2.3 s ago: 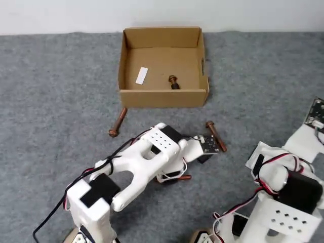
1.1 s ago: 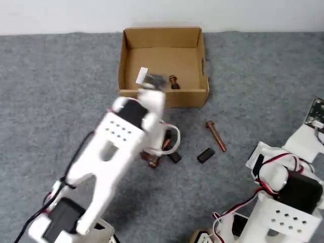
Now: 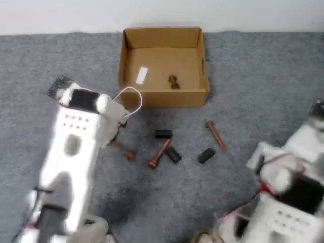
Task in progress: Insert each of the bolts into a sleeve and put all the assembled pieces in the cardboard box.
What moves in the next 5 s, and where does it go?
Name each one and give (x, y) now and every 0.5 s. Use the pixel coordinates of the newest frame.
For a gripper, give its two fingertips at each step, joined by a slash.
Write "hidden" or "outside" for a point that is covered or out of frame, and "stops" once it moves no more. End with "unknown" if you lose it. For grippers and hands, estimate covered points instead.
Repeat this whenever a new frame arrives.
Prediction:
copper bolt: (120, 149) (120, 150) (120, 150) (120, 151) (120, 151) (120, 151) (120, 151) hidden hidden (109, 142) (116, 142)
black sleeve: hidden hidden hidden hidden hidden (271, 153) hidden hidden hidden (219, 146) (206, 149)
left gripper: (106, 141)/(117, 130) (110, 142)/(115, 140) (113, 143)/(114, 149) (116, 144)/(112, 159) (121, 147)/(117, 161) (127, 150)/(123, 162) (128, 152)/(125, 160) (129, 135)/(128, 142) (119, 131)/(122, 137) (106, 132)/(115, 136) (107, 133)/(118, 135)
right gripper: (262, 154)/(272, 157) (262, 154)/(272, 157) (262, 154)/(272, 157) (262, 154)/(272, 157) (263, 154)/(274, 156) (262, 155)/(272, 157) (259, 156)/(269, 159) (258, 156)/(268, 158) (241, 152)/(252, 155) (220, 148)/(232, 150) (199, 150)/(212, 150)

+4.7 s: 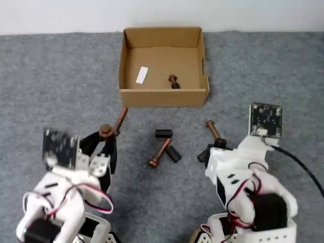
copper bolt: (109, 142) (121, 142) (133, 141) (145, 141) (148, 148) (152, 154) (154, 159) (155, 162) (160, 157) (206, 132) (193, 69)
black sleeve: (219, 146) (198, 152) (176, 157) (154, 163) (155, 163) (155, 163) (155, 163) (156, 163) (160, 158) (206, 133) (193, 69)
left gripper: (101, 133)/(112, 136) (111, 133)/(123, 135) (120, 134)/(133, 134) (130, 134)/(144, 133) (134, 140)/(148, 141) (139, 147)/(152, 148) (142, 151)/(158, 155) (139, 148)/(161, 156) (110, 132)/(116, 134) (89, 148)/(93, 149) (89, 157)/(94, 159)
right gripper: (212, 146)/(224, 148) (191, 153)/(203, 151) (169, 159)/(182, 154) (148, 166)/(161, 157) (149, 167)/(161, 157) (150, 168)/(160, 156) (150, 168)/(160, 156) (150, 168)/(160, 156) (153, 161)/(167, 151) (198, 129)/(212, 130) (185, 68)/(199, 67)

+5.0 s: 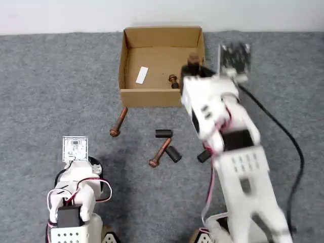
copper bolt: (193, 69) (193, 62) (191, 78) (191, 85) hidden hidden (191, 85) stops
black sleeve: (193, 69) (195, 54) hidden (191, 90) hidden hidden (191, 90) stops
black sleeve: (173, 154) (173, 154) (173, 154) (173, 154) (173, 154) (173, 154) (173, 154) (173, 154) (176, 150) hidden (238, 155)
left gripper: (89, 157)/(94, 159) (89, 157)/(94, 159) (89, 157)/(94, 159) (89, 157)/(94, 159) (89, 157)/(94, 159) (89, 157)/(94, 159) (89, 157)/(94, 159) (89, 157)/(94, 159) (89, 157)/(94, 159) (91, 157)/(96, 159) (91, 149)/(96, 150)
right gripper: (185, 68)/(199, 67) (187, 58)/(200, 58) (185, 76)/(197, 76) (185, 82)/(199, 82) (183, 94)/(196, 93) (181, 135)/(191, 133) (168, 161)/(179, 154) (168, 159)/(177, 152) (171, 154)/(181, 148) (202, 134)/(213, 133) (222, 148)/(236, 149)

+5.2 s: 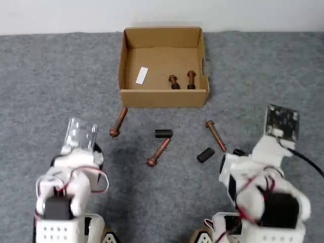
copper bolt: (118, 123) (118, 123) (118, 123) (118, 123) (118, 123) (120, 123) (114, 136) (116, 142) (119, 147) (112, 147) (112, 147)
left gripper: (91, 144)/(96, 146) (94, 120)/(102, 124) (103, 114)/(113, 120) (113, 122)/(124, 127) (115, 124)/(123, 127) (115, 122)/(123, 124) (112, 140)/(119, 135) (111, 142)/(117, 133) (108, 141)/(121, 128) (100, 135)/(115, 131) (98, 134)/(105, 145)

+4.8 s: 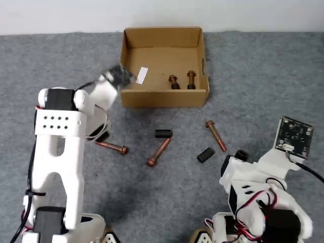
copper bolt: (112, 147) (112, 147) (112, 147) (112, 147) (114, 146) hidden (127, 173) (119, 146) (121, 143) (131, 143) (144, 149)
black sleeve: (241, 157) (241, 157) (240, 158) (240, 158) (240, 158) (240, 158) (240, 158) (231, 160) (193, 161) (164, 167) (161, 170)
left gripper: (93, 131)/(104, 140) (107, 139)/(107, 152) (111, 141)/(111, 154) (115, 142)/(115, 153) (121, 145)/(120, 152) (135, 156)/(134, 163) (131, 166)/(138, 170) (109, 135)/(121, 135) (109, 134)/(123, 135) (118, 136)/(133, 136) (131, 141)/(145, 142)
right gripper: (230, 157)/(246, 161) (230, 157)/(246, 161) (229, 158)/(245, 162) (229, 158)/(245, 162) (229, 158)/(245, 162) (229, 158)/(245, 162) (229, 158)/(245, 162) (222, 160)/(237, 162) (185, 163)/(199, 161) (156, 170)/(170, 164) (154, 173)/(167, 166)

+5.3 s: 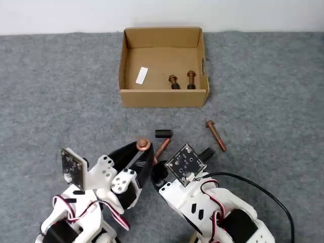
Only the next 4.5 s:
copper bolt: (149, 153) (155, 162) (159, 169) (169, 165) (177, 137) (174, 91) (174, 73) hidden hidden hidden
black sleeve: (161, 170) (161, 170) (161, 171) (169, 165) (176, 137) (174, 89) hidden hidden hidden hidden
left gripper: (138, 144)/(151, 145) (145, 154)/(157, 157) (148, 157)/(164, 164) (127, 146)/(139, 151) (101, 144)/(107, 146) (91, 153)/(97, 155) stops
right gripper: (154, 173)/(167, 166) (155, 174)/(167, 166) (155, 174)/(167, 167) (162, 167)/(175, 160) (168, 137)/(182, 133) (167, 90)/(180, 88) (168, 72)/(180, 70) (171, 79)/(182, 77) (176, 82)/(188, 80) (178, 92)/(190, 88)

